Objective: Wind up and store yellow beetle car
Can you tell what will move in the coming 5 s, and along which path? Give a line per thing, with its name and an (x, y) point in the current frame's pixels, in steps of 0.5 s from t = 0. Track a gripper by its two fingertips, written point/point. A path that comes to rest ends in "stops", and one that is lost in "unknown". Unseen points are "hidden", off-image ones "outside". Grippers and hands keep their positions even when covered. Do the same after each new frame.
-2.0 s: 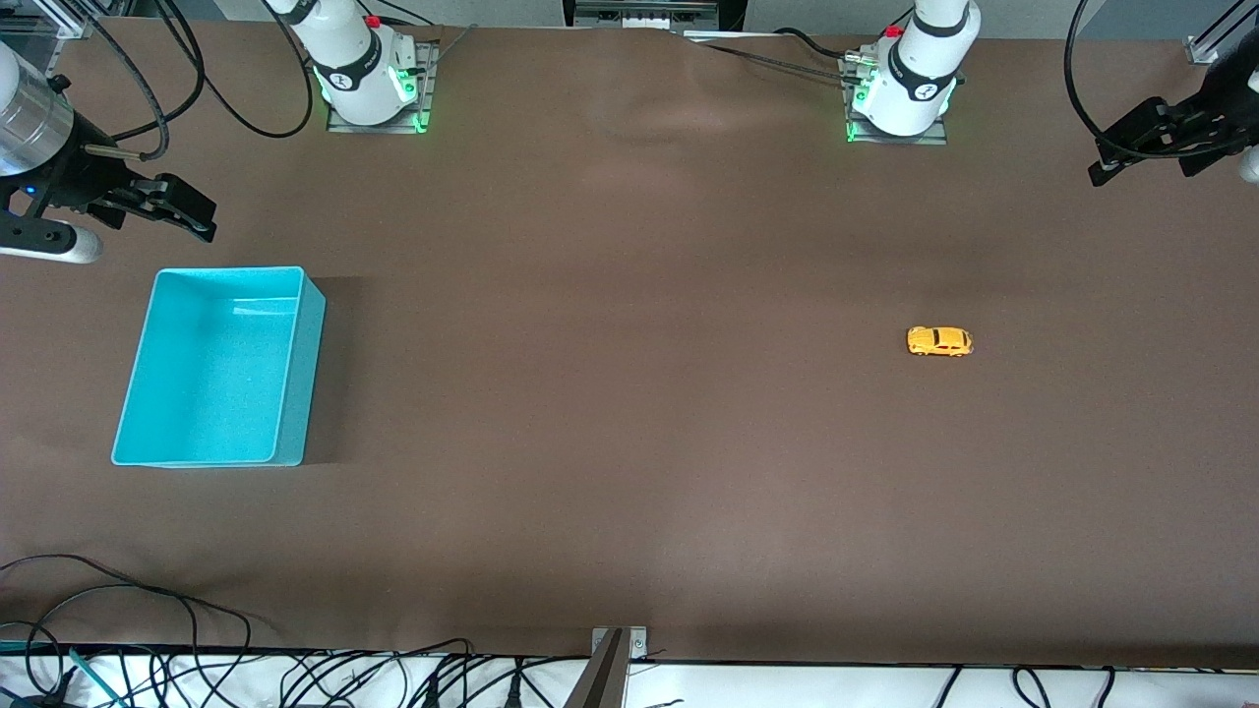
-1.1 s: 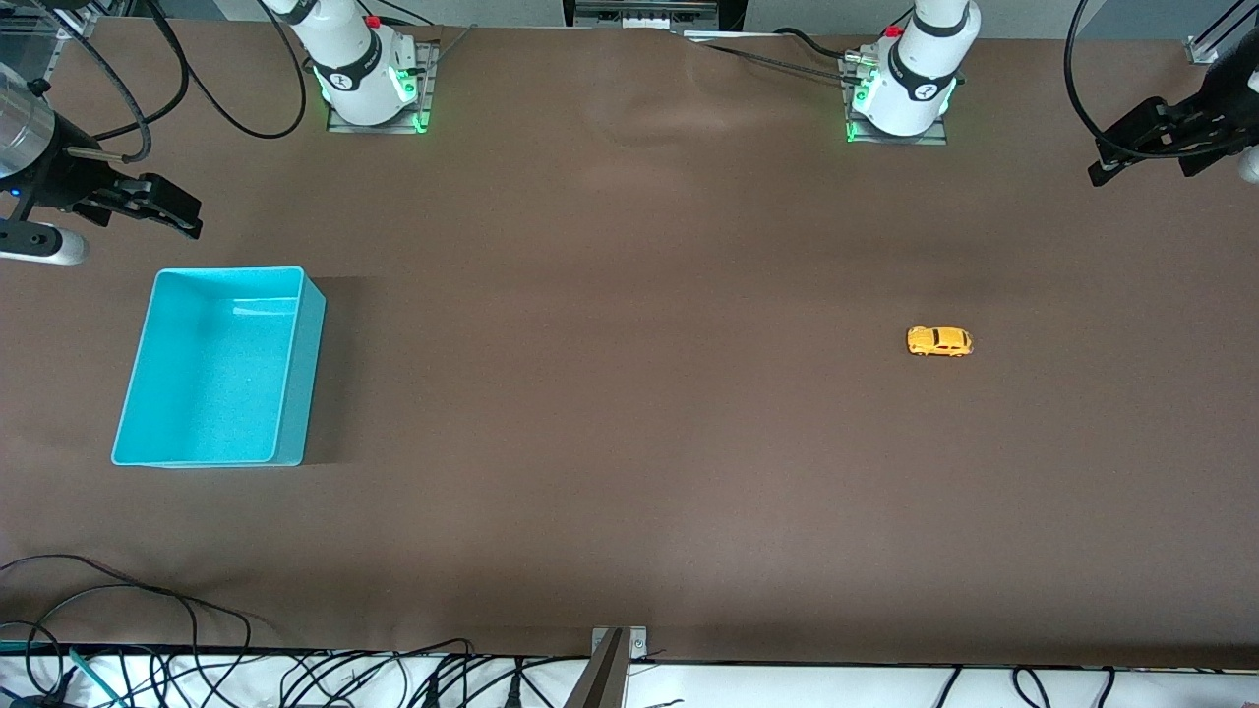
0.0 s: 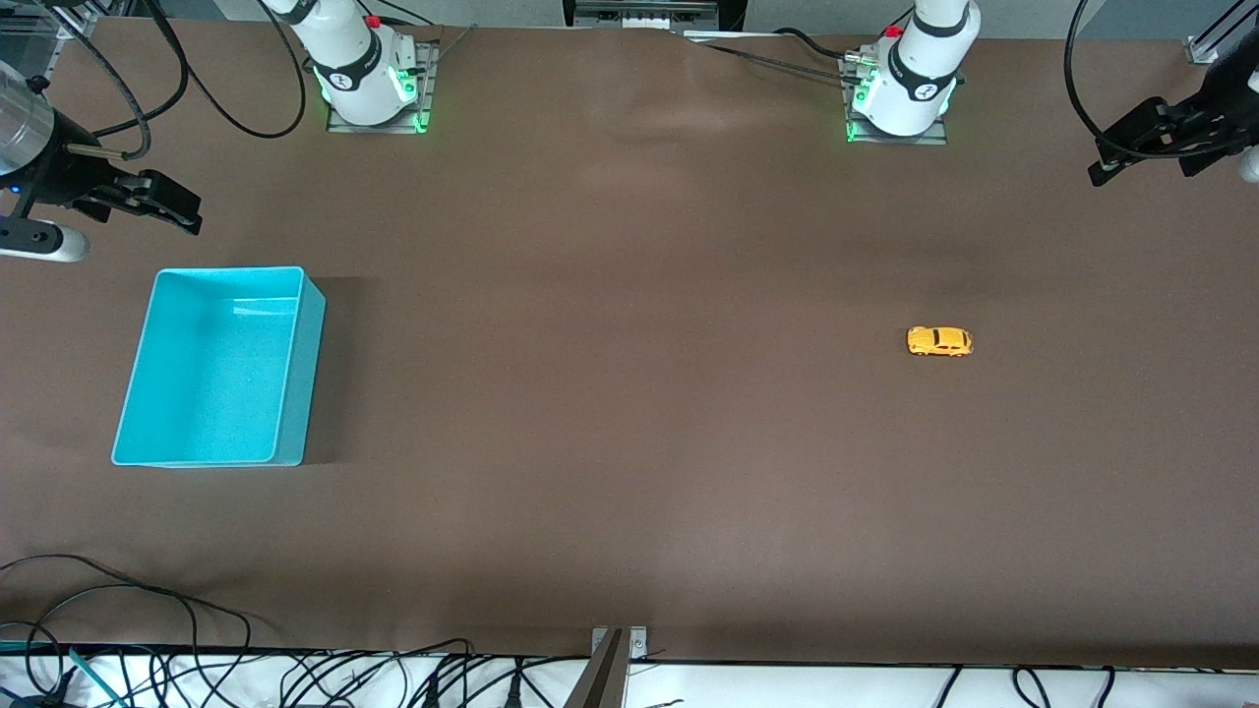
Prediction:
robot's left gripper: (1096, 176)/(1180, 168) (1093, 171)/(1177, 162) (1095, 177)/(1179, 170) (1088, 167)/(1172, 160) (1092, 168)/(1175, 161) (1102, 170)/(1185, 161) (1101, 171)/(1183, 161) (1097, 167)/(1174, 147) (1111, 167)/(1180, 134) (1134, 184)/(1185, 132) (1146, 205)/(1182, 143)
robot's right gripper: (111, 215)/(193, 226) (103, 215)/(184, 228) (86, 206)/(169, 220) (96, 200)/(179, 212) (117, 214)/(198, 227) (118, 208)/(199, 220) (126, 211)/(206, 223) stops

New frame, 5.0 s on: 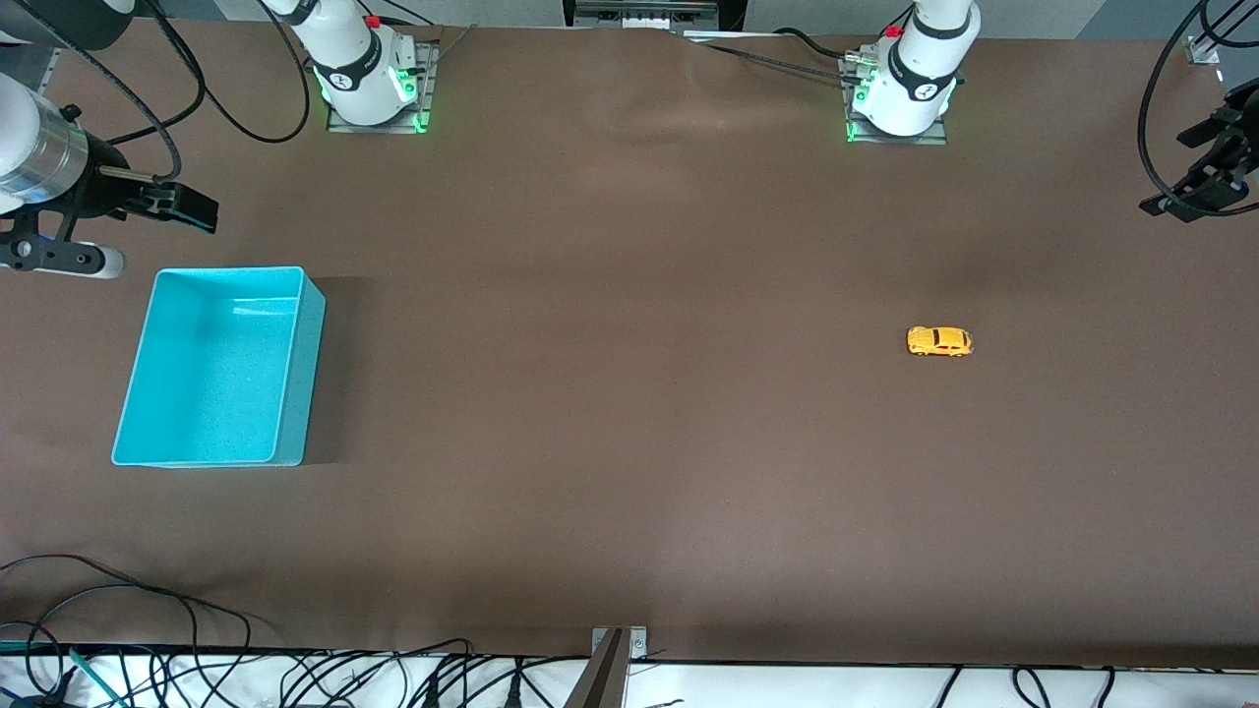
robot's left gripper: (1145, 207)/(1179, 145) (1130, 266)/(1135, 196) (1069, 312)/(1066, 247) (1021, 332)/(1015, 275) (982, 338)/(978, 284) (978, 357)/(972, 307) (964, 362)/(957, 312) (944, 353)/(938, 304) (940, 347)/(934, 309) (938, 341)/(935, 320) (930, 341)/(928, 320)

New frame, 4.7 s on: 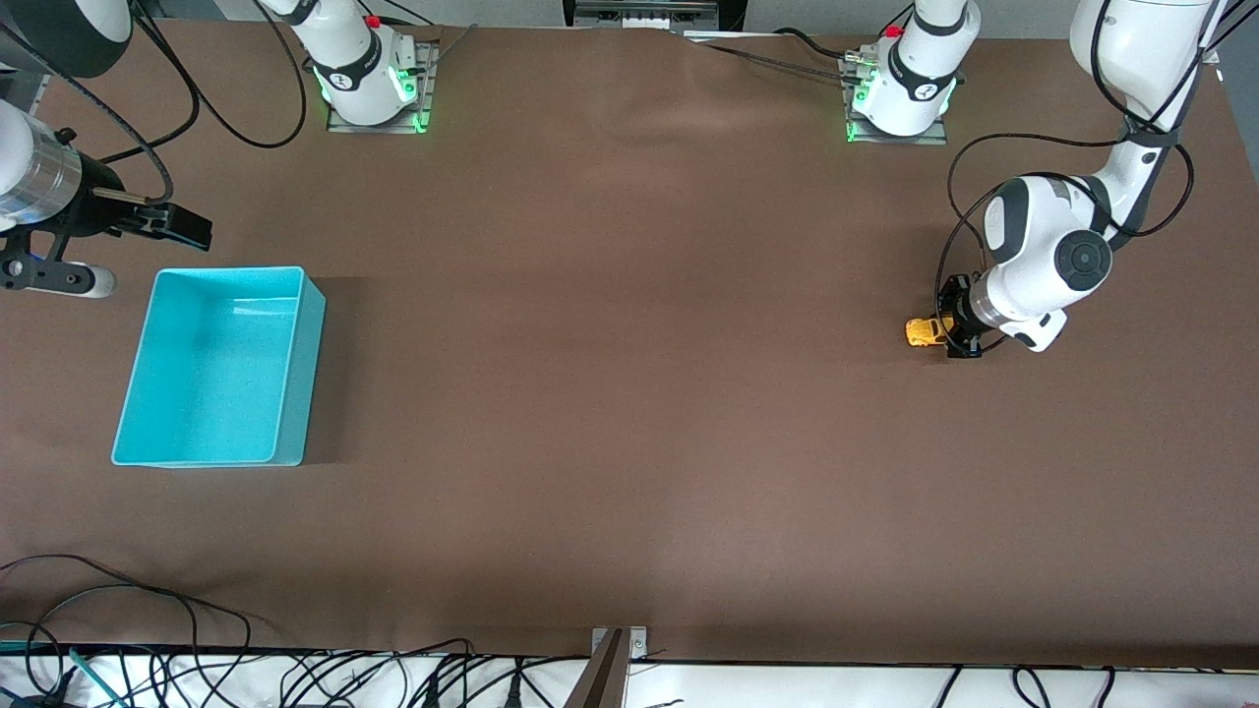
yellow beetle toy car: (938, 332) (927, 332) (930, 332) (952, 334) (979, 336) (988, 338) (990, 338) (991, 338) (998, 339) (1007, 340) (960, 333)
robot's left gripper: (937, 341)/(934, 320) (925, 341)/(923, 320) (925, 341)/(925, 320) (949, 343)/(948, 322) (980, 346)/(978, 325) (990, 347)/(988, 326) (990, 347)/(988, 326) (990, 347)/(988, 326) (1000, 348)/(997, 327) (1004, 349)/(1001, 325) (1009, 360)/(1004, 312)

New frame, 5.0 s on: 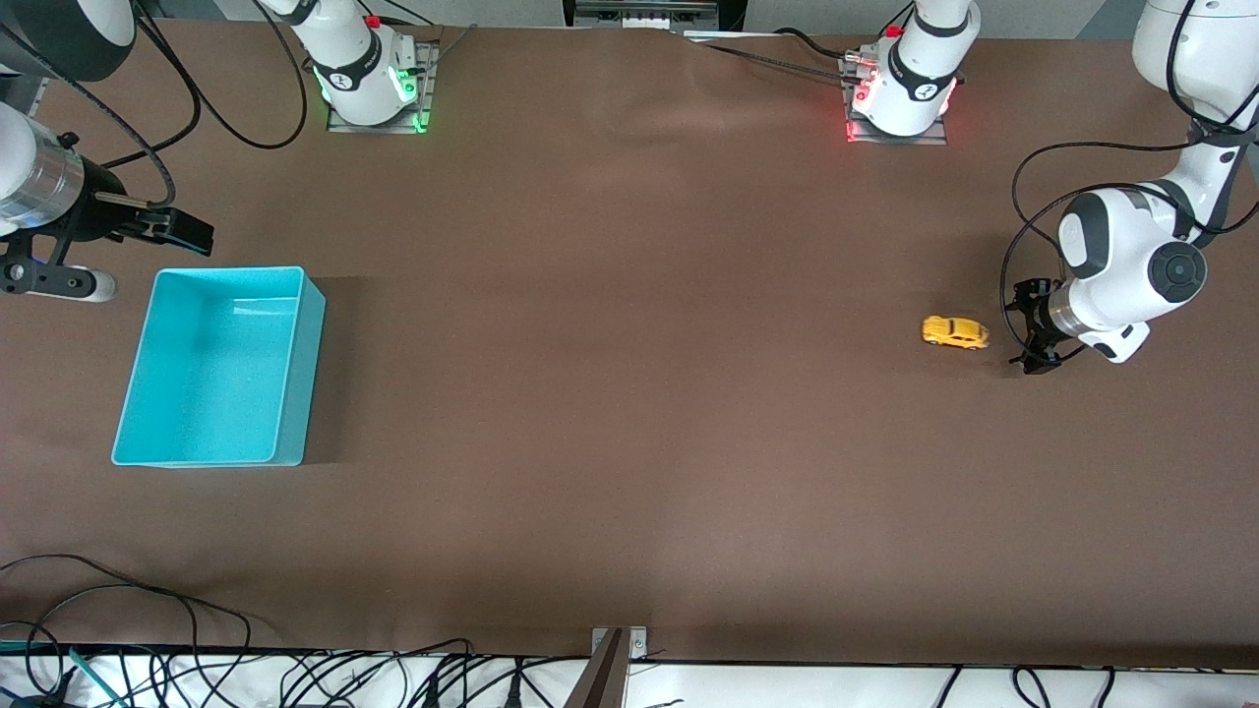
yellow beetle toy car: (956, 332) (782, 309) (577, 286) (456, 274) (392, 268) (382, 267) stops
robot's left gripper: (1009, 360)/(1004, 312) (1013, 360)/(1007, 312) (1004, 366)/(999, 320) (1018, 369)/(1012, 321) (1049, 356)/(1043, 305) (1070, 335)/(1072, 280) (1113, 308)/(1131, 250) (1139, 244)/(1194, 194) (1146, 198)/(1224, 168) (1115, 189)/(1194, 171) (1066, 195)/(1145, 186)
robot's right gripper: (126, 234)/(205, 247) (126, 234)/(205, 247) (126, 235)/(205, 247) (126, 235)/(205, 247) (127, 234)/(206, 246) (166, 236)/(246, 233) (253, 284)/(303, 239) (314, 304)/(337, 249) (346, 290)/(358, 237) (363, 290)/(372, 241) (376, 288)/(383, 242)

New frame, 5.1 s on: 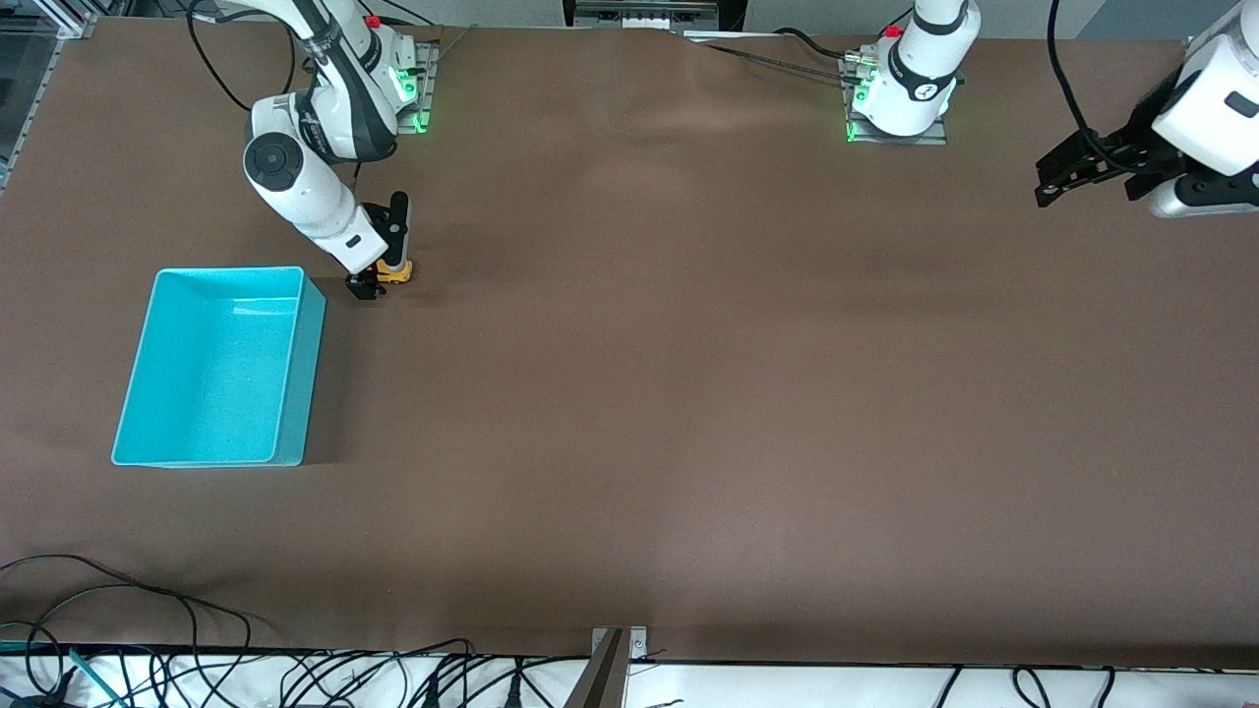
yellow beetle toy car: (382, 269) (369, 275) (356, 280) (343, 285) (264, 287) (233, 302) (234, 312) stops
robot's left gripper: (1045, 197)/(1127, 191) (1109, 217)/(1194, 215) stops
robot's right gripper: (378, 290)/(384, 245) (386, 294)/(390, 254) (381, 294)/(382, 271) (343, 302)/(350, 277) (258, 305)/(273, 279) (227, 318)/(245, 295) (229, 328)/(247, 308) (227, 336)/(246, 316) (195, 359)/(233, 318) (104, 345)/(162, 305) (68, 319)/(143, 297)

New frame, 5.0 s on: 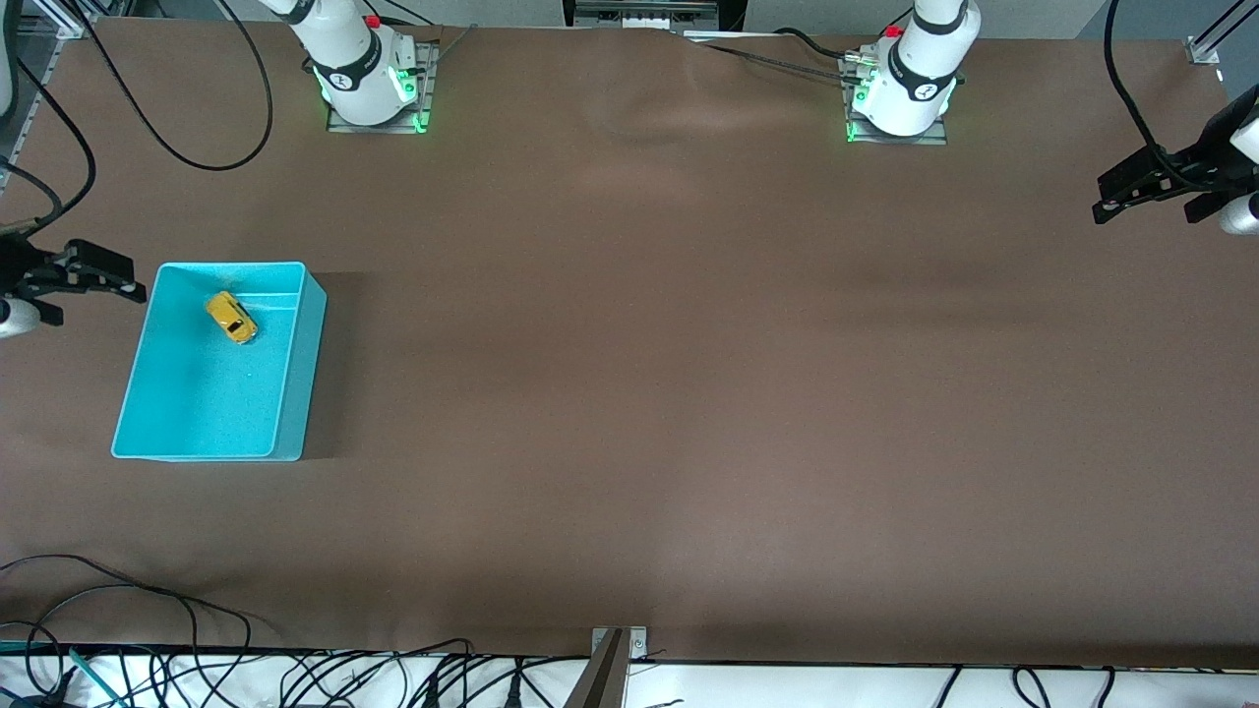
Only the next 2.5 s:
robot's right gripper: (67, 315)/(142, 294) (75, 265)/(152, 255) (91, 249)/(170, 245) (99, 250)/(177, 245) stops

